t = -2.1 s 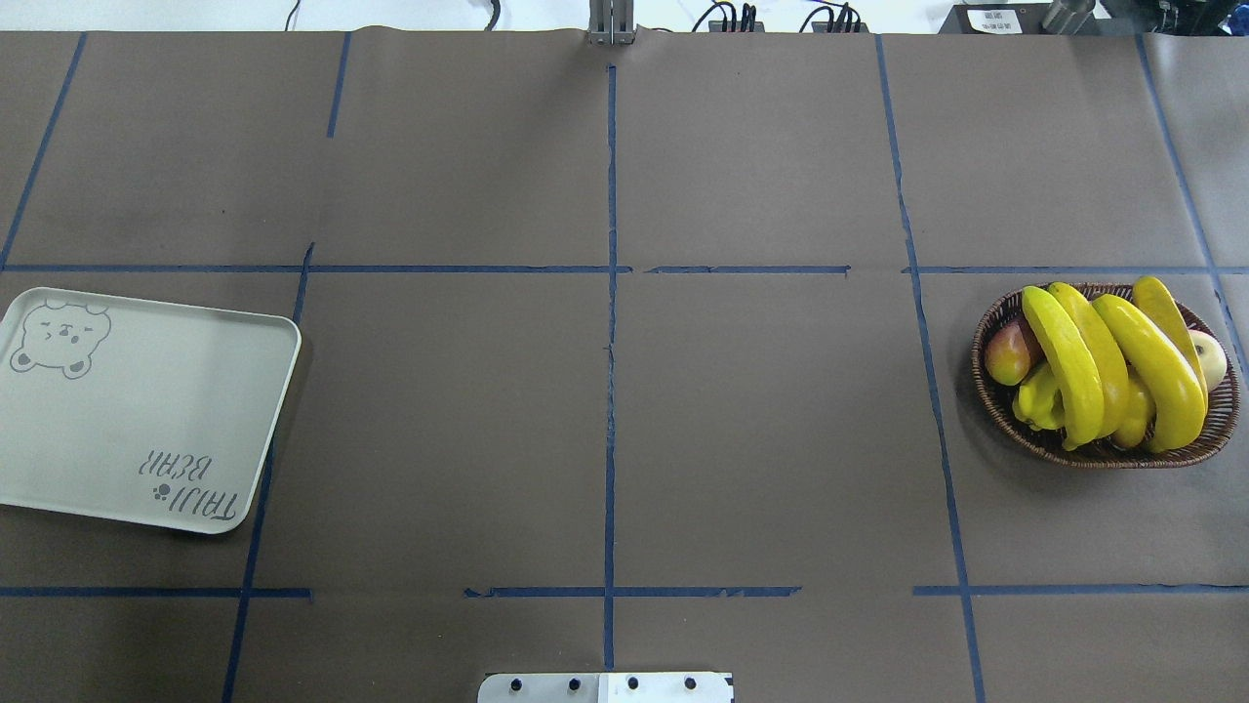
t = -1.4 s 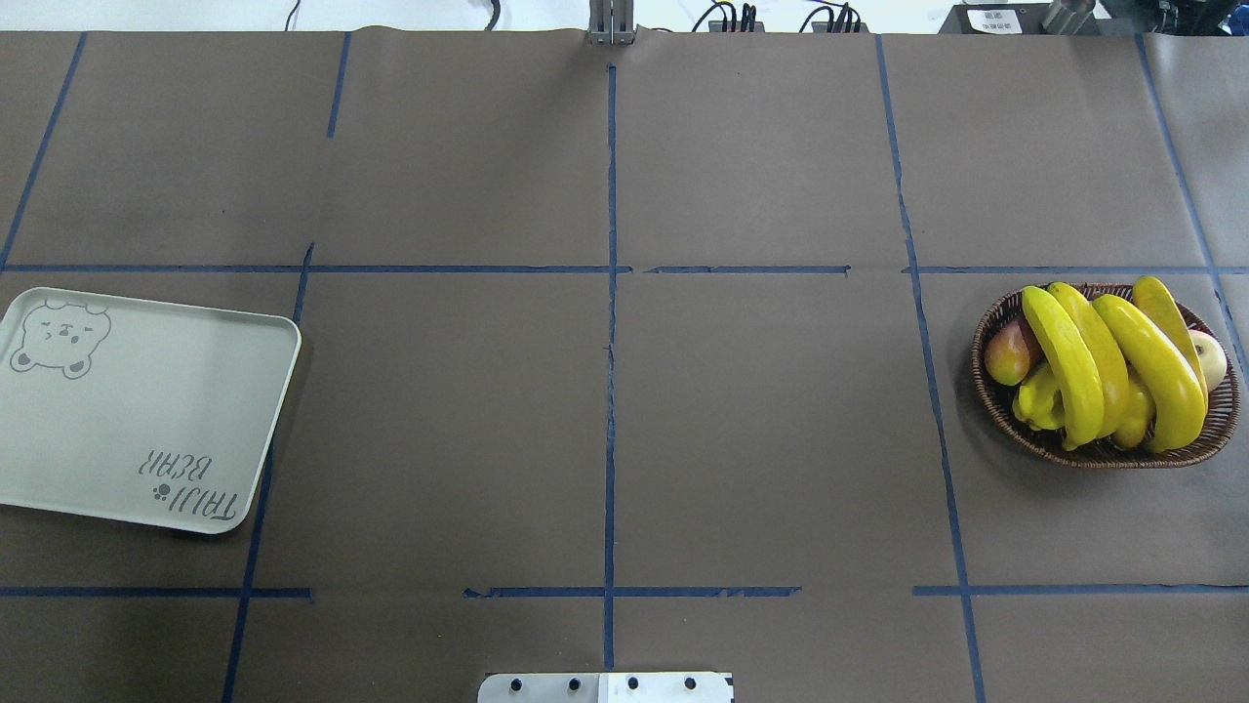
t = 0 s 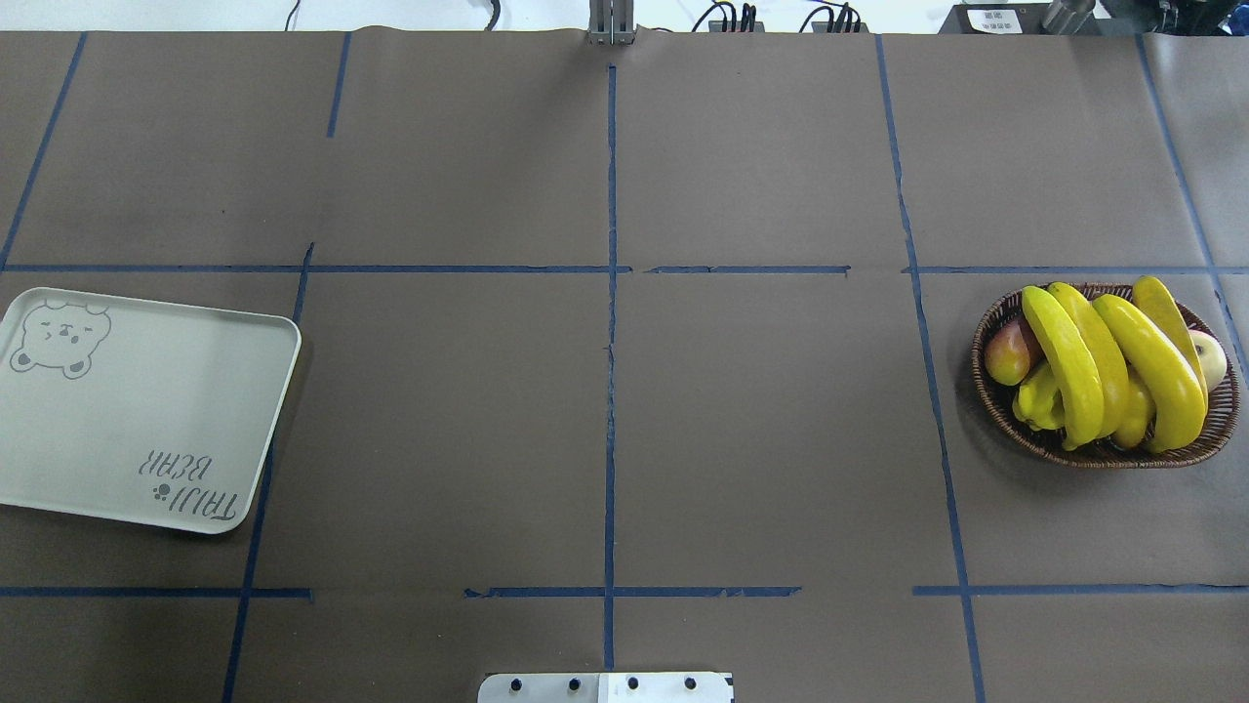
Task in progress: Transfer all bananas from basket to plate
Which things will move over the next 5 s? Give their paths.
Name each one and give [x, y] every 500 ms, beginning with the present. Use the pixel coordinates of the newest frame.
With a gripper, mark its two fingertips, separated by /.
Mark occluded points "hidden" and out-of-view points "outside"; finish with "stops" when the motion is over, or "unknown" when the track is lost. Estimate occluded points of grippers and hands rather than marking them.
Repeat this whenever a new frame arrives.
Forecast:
yellow banana: [1066, 363] [1066, 363] [1066, 363] [1066, 363] [1066, 363] [1066, 363] [1066, 363] [1067, 364] [1079, 363] [1078, 351] [999, 309]
robot's right gripper: outside outside outside [1188, 209]/outside [1042, 219]/[1116, 208] [1001, 282]/[1080, 269] [1000, 330]/[1078, 313] [1013, 339]/[1080, 323] [1039, 336]/[1071, 327] [1057, 319]/[1090, 311] [958, 257]/[991, 255]

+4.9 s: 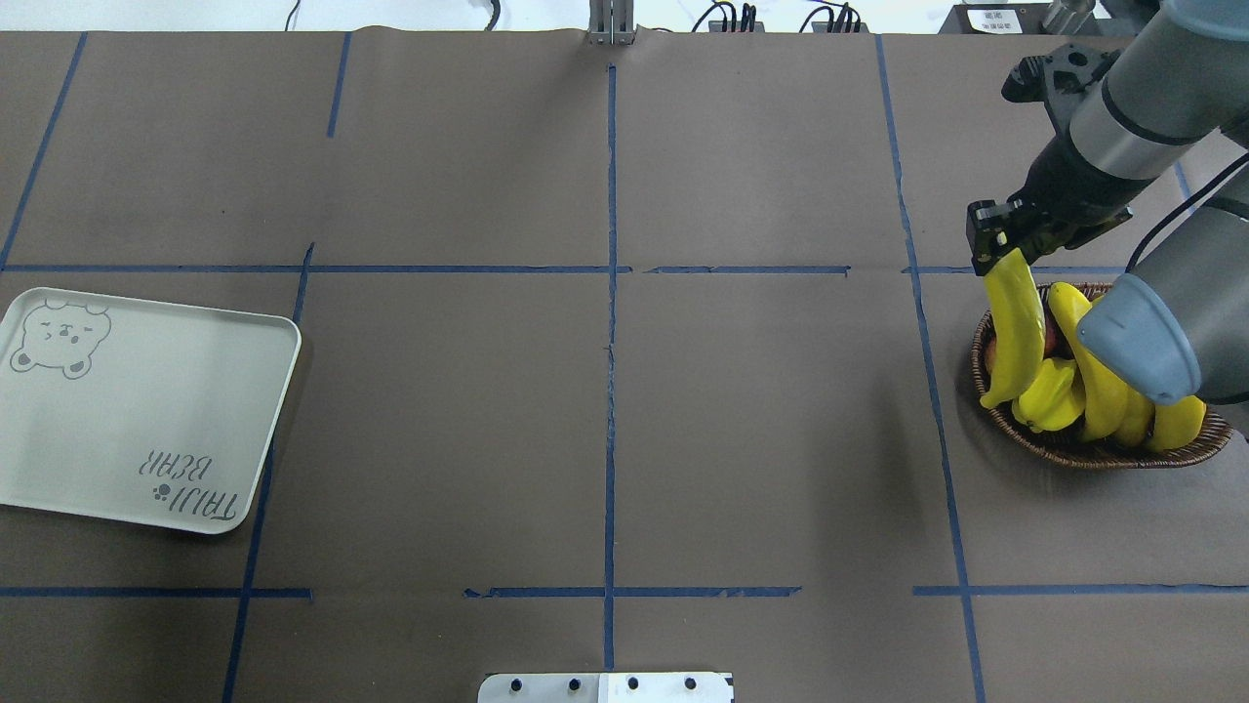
yellow banana: [1015, 324] [891, 219] [795, 182] [746, 184] [697, 186] [670, 190] [665, 194] [639, 204] [635, 213] [642, 215] [579, 209]
robot's left gripper: outside outside [72, 141]/[126, 96] [298, 191]/[337, 116] [435, 243]/[462, 152] [539, 301]/[563, 210] [561, 302]/[582, 210] [585, 322]/[607, 231] [595, 317]/[612, 247] [599, 305]/[610, 258] [591, 290]/[601, 251]
robot's right gripper: [974, 269]/[1007, 266] [871, 170]/[903, 176] [788, 135]/[819, 147] [709, 151]/[738, 169] [681, 157]/[710, 175] [673, 150]/[703, 167] [664, 160]/[694, 177] [635, 172]/[667, 188] [633, 172]/[665, 189] [626, 170]/[667, 191] [607, 164]/[689, 206]

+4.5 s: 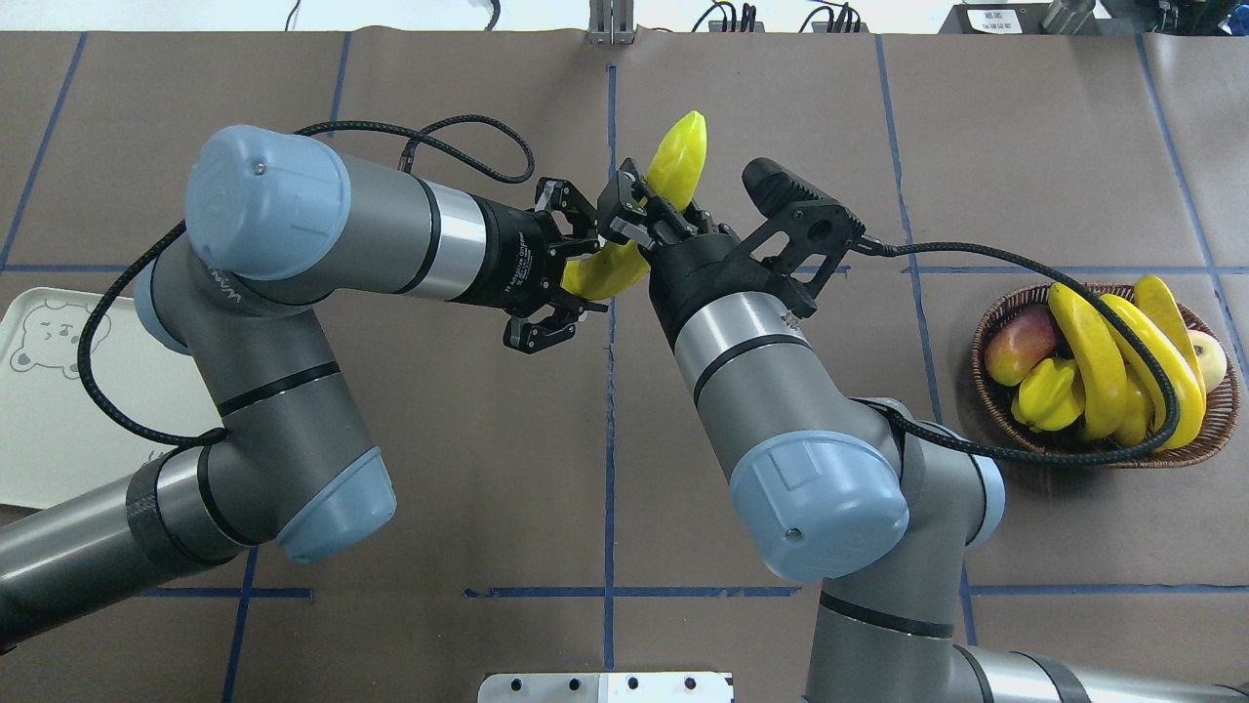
yellow banana: [642, 215] [577, 209] [512, 204] [448, 198] [264, 279] [112, 354] [62, 381] [29, 386] [23, 389] [40, 373] [41, 373]
robot's left gripper: [599, 304]/[610, 258] [591, 289]/[600, 250] [528, 235]/[537, 198] [407, 243]/[425, 211] [227, 282]/[254, 263] [75, 315]/[108, 312] [40, 332]/[69, 335] [3, 331]/[32, 336] outside/[23, 343] outside/[39, 342] outside/[11, 324]
robot's right gripper: [625, 170]/[668, 192] [607, 164]/[689, 206] [602, 161]/[688, 204] [615, 183]/[711, 213] [666, 185]/[760, 207] [674, 189]/[766, 210] [674, 191]/[766, 212] [674, 192]/[766, 213] [674, 193]/[766, 214] [685, 185]/[777, 206] [770, 169]/[862, 179]

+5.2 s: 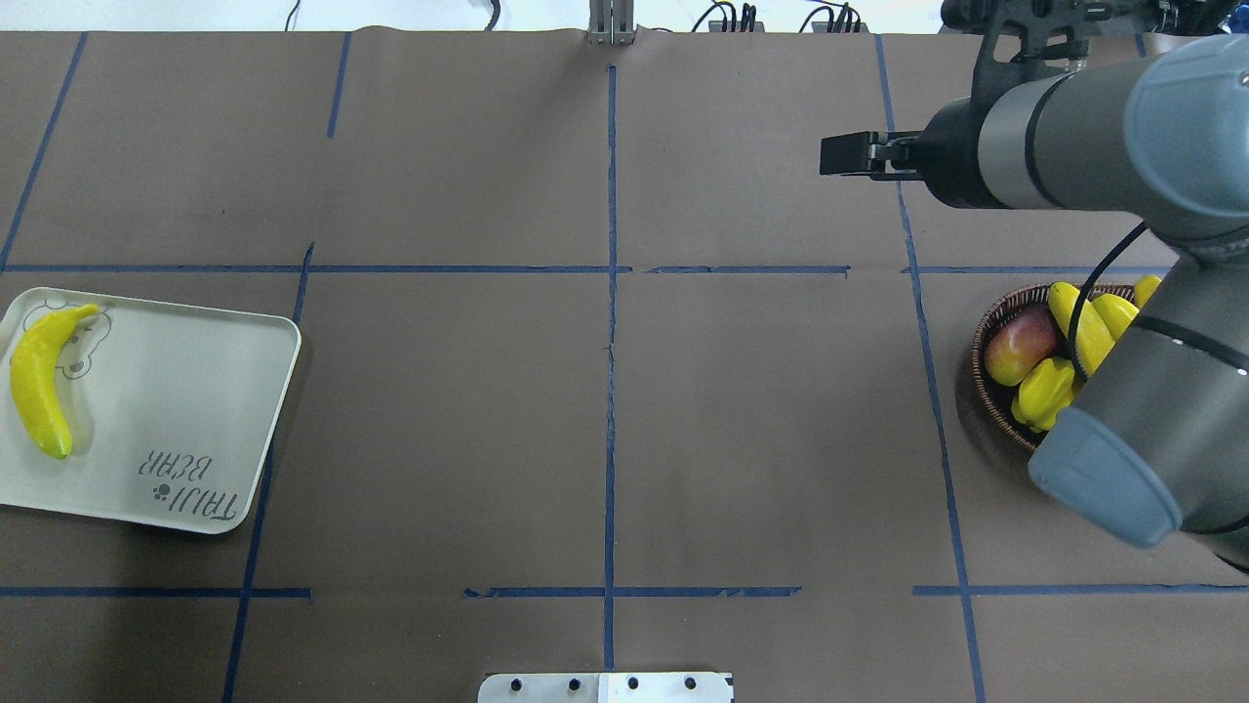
yellow banana with dark tip: [1159, 369] [1159, 369] [1159, 369] [1159, 369] [1159, 369] [1159, 369] [1158, 370] [1187, 356] [1138, 280] [1020, 188] [817, 151]
robot's left gripper: outside outside outside outside outside outside outside outside outside outside [38, 223]/[103, 194]
robot's right gripper: [828, 164]/[918, 167] [982, 167]/[1067, 154] [1080, 222]/[1156, 206] [1106, 276]/[1180, 263] [1107, 346]/[1171, 330] [1116, 366]/[1170, 348] [1122, 365]/[1157, 353] [1148, 349]/[1180, 337] [1132, 281]/[1166, 270] [992, 152]/[1031, 152] [792, 131]/[832, 140]

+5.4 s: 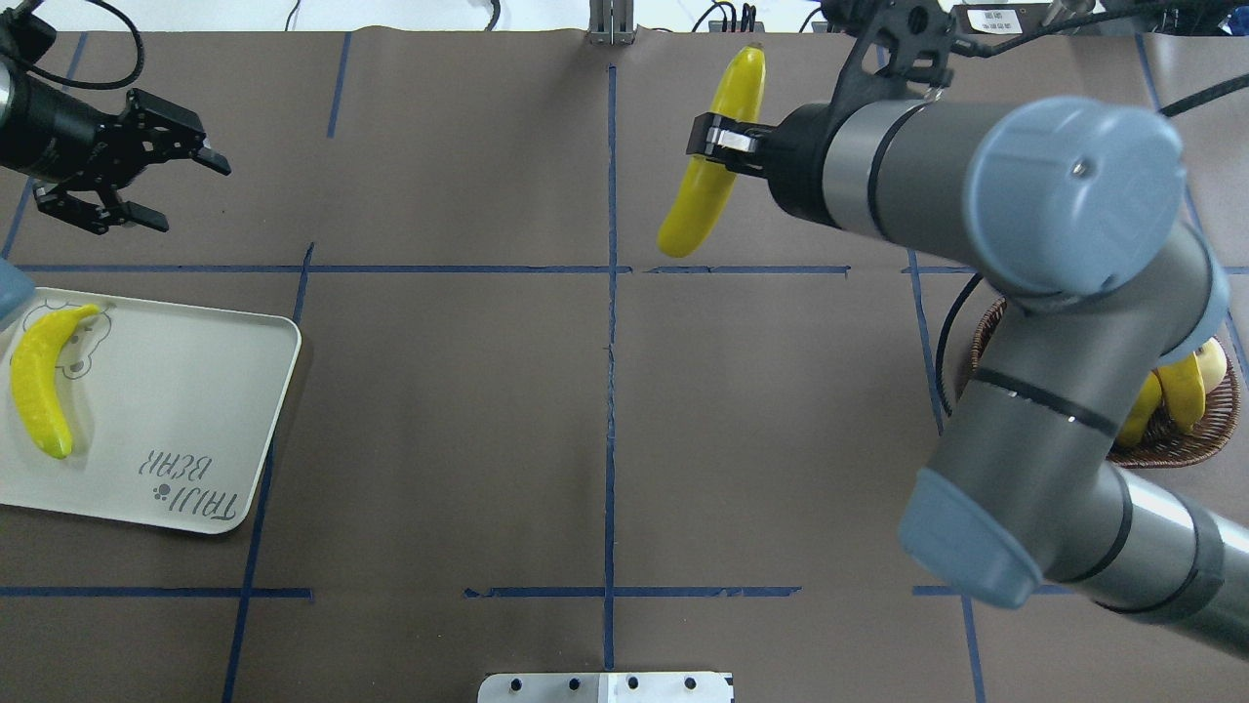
yellow banana with dark tip: [714, 154] [646, 173] [609, 181] [592, 190] [587, 192] [584, 197] [583, 196] [563, 177] [491, 177] [357, 230] [223, 283]
robot's left gripper: [160, 222]/[219, 172] [288, 229]/[336, 158] [432, 279]/[472, 197] [506, 301]/[542, 217] [535, 311]/[571, 228] [554, 296]/[572, 253] [550, 289]/[566, 248] [538, 274]/[554, 234] [471, 245]/[489, 210] [330, 232]/[354, 204] [178, 266]/[209, 252]
robot's right gripper: [696, 144]/[737, 156] [613, 172]/[658, 184] [574, 178]/[620, 189] [562, 196]/[608, 206] [556, 195]/[603, 205] [555, 194]/[602, 205] [539, 192]/[618, 210] [534, 192]/[636, 216] [567, 213]/[671, 229] [633, 185]/[732, 197] [708, 179]/[805, 181]

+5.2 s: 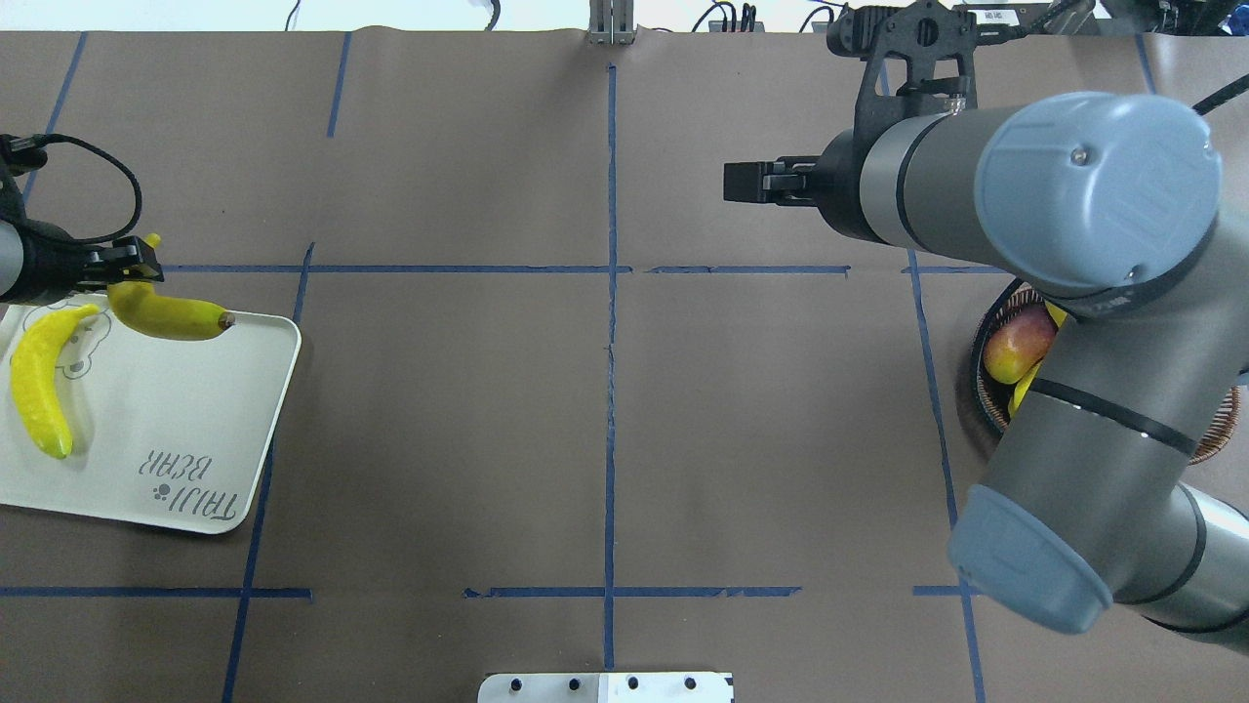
yellow banana with dark tip: [164, 307] [105, 338] [80, 368] [82, 383] stops
robot's left gripper: [124, 281]/[158, 272] [47, 299]/[85, 299] [34, 325]/[70, 326] [32, 338]/[81, 342] [15, 340]/[95, 352] [32, 332]/[115, 341] [46, 326]/[130, 334] stops
robot's right gripper: [740, 181]/[835, 180] [796, 168]/[888, 164] [824, 163]/[913, 158] [853, 161]/[941, 155] [903, 165]/[986, 156] [1012, 237]/[1088, 219] [1047, 296]/[1121, 283] [1030, 329]/[1097, 315] [1046, 346]/[1104, 332] [1057, 341]/[1092, 332] [1070, 316]/[1102, 309]

